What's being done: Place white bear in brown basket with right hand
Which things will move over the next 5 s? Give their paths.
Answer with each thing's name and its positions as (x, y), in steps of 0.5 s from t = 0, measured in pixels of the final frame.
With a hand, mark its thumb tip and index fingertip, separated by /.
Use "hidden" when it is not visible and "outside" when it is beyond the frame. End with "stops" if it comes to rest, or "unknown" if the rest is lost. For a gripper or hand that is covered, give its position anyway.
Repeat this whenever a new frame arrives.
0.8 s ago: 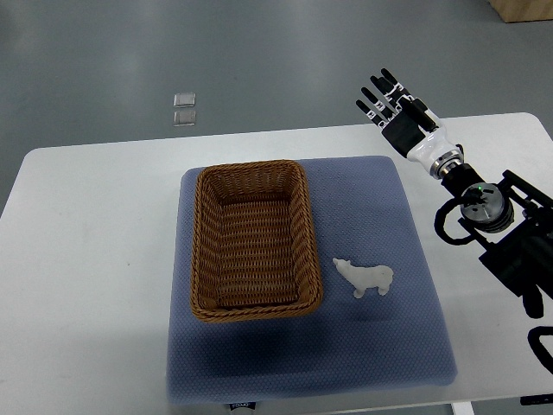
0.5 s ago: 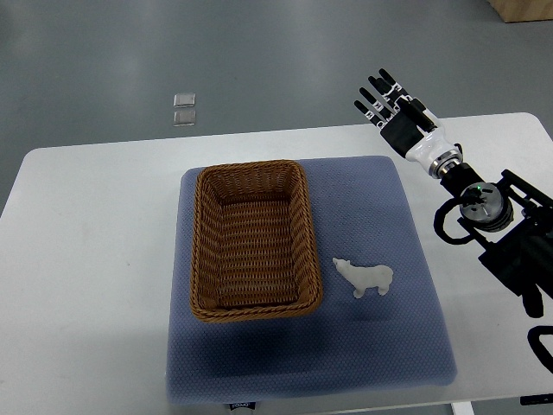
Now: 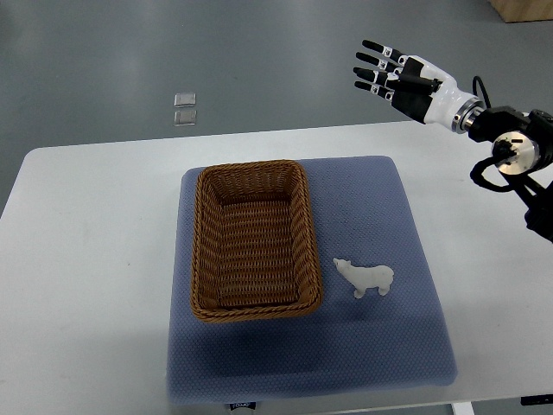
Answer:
white toy bear: (364, 278) (364, 278) (364, 278) (364, 278) (364, 278) (364, 278) (365, 283) (328, 235) (291, 187) (240, 167) (235, 189)
black and white robot hand: (388, 83)/(364, 43) (384, 171)/(354, 121) (385, 221)/(351, 174) (380, 252)/(347, 205) (373, 278)/(343, 230) (366, 297)/(341, 253) (359, 291)/(346, 264) (322, 243)/(310, 216) (285, 195)/(273, 168) (234, 175)/(221, 151) (231, 202)/(215, 172)

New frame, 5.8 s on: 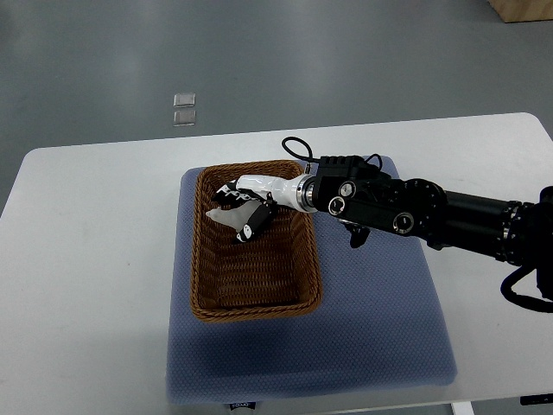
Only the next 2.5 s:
black and white robot hand: (236, 239)/(214, 199) (242, 182)/(226, 133) (246, 169)/(231, 116) (246, 222)/(224, 173) (253, 231)/(231, 184) (283, 155)/(277, 110)

